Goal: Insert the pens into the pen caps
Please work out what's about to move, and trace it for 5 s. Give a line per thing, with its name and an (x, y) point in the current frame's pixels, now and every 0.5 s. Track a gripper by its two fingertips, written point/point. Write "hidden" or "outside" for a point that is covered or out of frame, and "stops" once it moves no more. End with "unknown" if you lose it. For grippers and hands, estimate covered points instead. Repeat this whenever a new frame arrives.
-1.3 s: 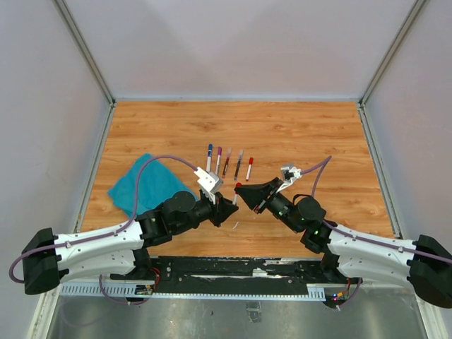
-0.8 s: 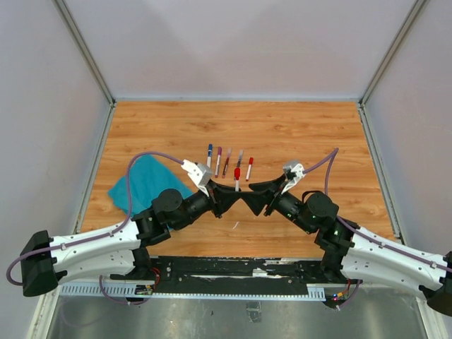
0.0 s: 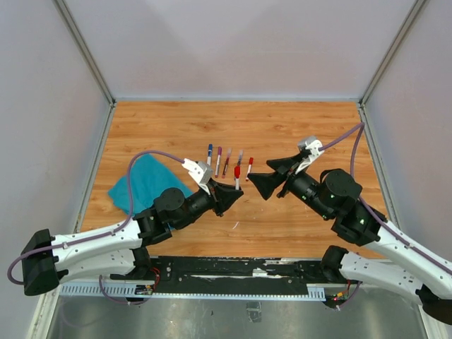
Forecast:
white marker with red cap: (237, 179) (240, 182) (242, 182) (241, 183) (238, 188) (237, 183) (237, 178) (236, 179) (235, 180) (240, 179) (248, 177)
robot's left gripper: (241, 189)/(243, 190) (244, 192)/(245, 193) (245, 193)/(246, 194) (244, 192)/(245, 194) (239, 195)/(241, 196) (238, 200)/(239, 201) (237, 187)/(239, 188) (236, 189)/(238, 190) (238, 190)/(239, 191) (238, 190)/(240, 191) (229, 182)/(240, 193)
robot's right gripper: (248, 174)/(265, 161) (234, 176)/(246, 165) (233, 174)/(240, 169) (235, 173)/(238, 171) (231, 179)/(234, 178) (235, 183)/(238, 182) (250, 168)/(263, 161) (241, 179)/(253, 173) (232, 184)/(239, 180) (231, 184)/(232, 183) (246, 177)/(247, 177)

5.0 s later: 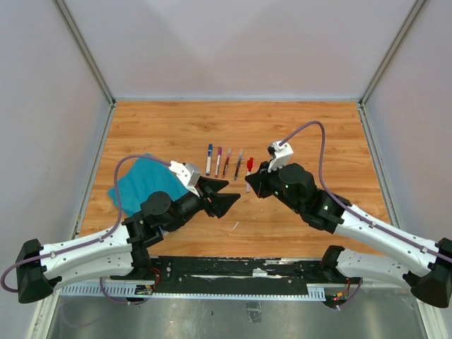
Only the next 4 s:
white marker with red cap: (249, 177) (265, 175) (262, 175) (260, 174) stops
robot's left gripper: (228, 182)/(240, 193) (210, 172)/(227, 180) (193, 179)/(213, 185) (192, 182)/(212, 187) (192, 183)/(213, 188) (192, 183)/(213, 188) (192, 183)/(212, 188) (188, 181)/(211, 184) (171, 174)/(194, 172)
robot's right gripper: (248, 176)/(249, 176) (266, 176)/(267, 176) (261, 177)/(262, 177) (258, 174)/(259, 174) (258, 169)/(263, 171) (260, 171)/(262, 172) (259, 171)/(263, 172) (260, 158)/(268, 160) (285, 166)/(305, 162)

